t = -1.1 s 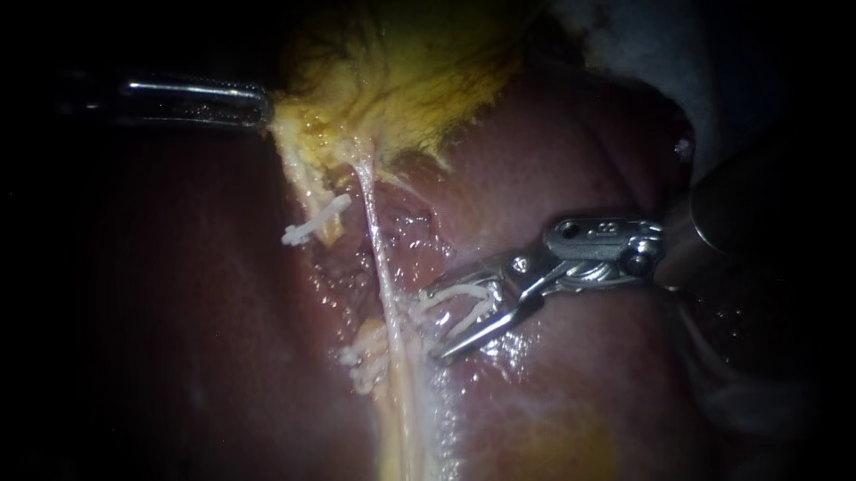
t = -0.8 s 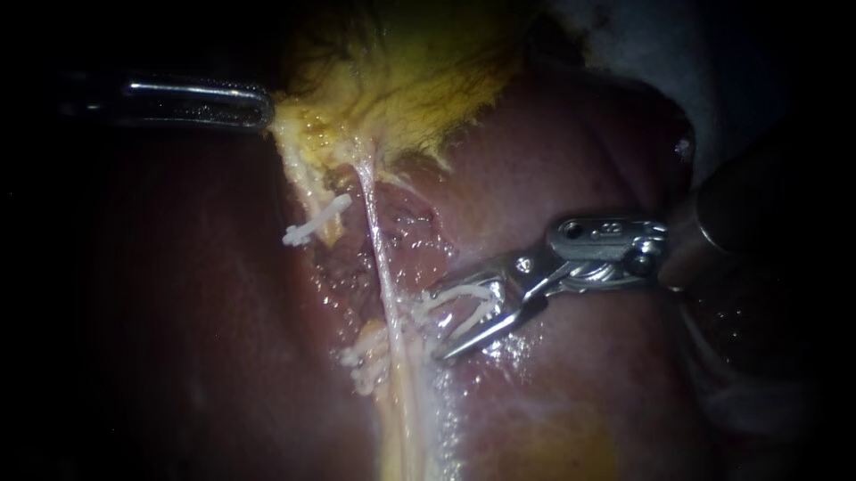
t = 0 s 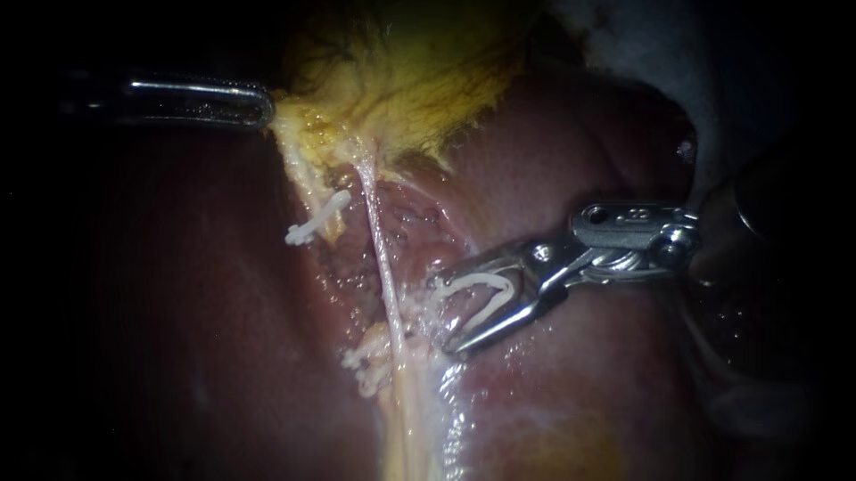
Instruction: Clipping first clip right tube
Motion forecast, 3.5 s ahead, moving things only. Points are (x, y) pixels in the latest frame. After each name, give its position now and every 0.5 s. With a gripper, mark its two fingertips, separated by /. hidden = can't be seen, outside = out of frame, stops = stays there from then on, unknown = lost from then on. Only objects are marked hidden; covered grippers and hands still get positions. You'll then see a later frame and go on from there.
white surgical clip: (476, 298) (461, 291) (436, 295) (413, 292) (394, 309) (382, 338) (381, 357) (380, 364)
right gripper: (435, 281)/(448, 351) (419, 277)/(432, 347) (396, 281)/(405, 351) (375, 281)/(381, 346) (355, 301)/(362, 365) (339, 333)/(362, 395) (335, 353)/(367, 415) (333, 363)/(365, 417)

